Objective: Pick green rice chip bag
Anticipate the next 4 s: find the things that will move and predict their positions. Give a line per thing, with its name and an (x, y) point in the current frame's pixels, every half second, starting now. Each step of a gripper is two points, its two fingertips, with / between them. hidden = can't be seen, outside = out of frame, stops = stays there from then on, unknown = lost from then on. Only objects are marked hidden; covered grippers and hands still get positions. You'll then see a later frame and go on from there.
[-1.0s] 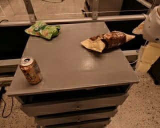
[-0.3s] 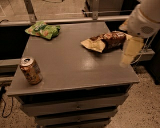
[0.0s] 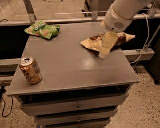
robot gripper: (102, 57)/(101, 24) (83, 50)/(85, 22) (78, 48)/(82, 21) (65, 42)/(71, 20) (52, 37)/(60, 19) (46, 36)/(54, 21) (42, 37)/(49, 24) (42, 34)/(47, 26) (43, 30)/(45, 26)

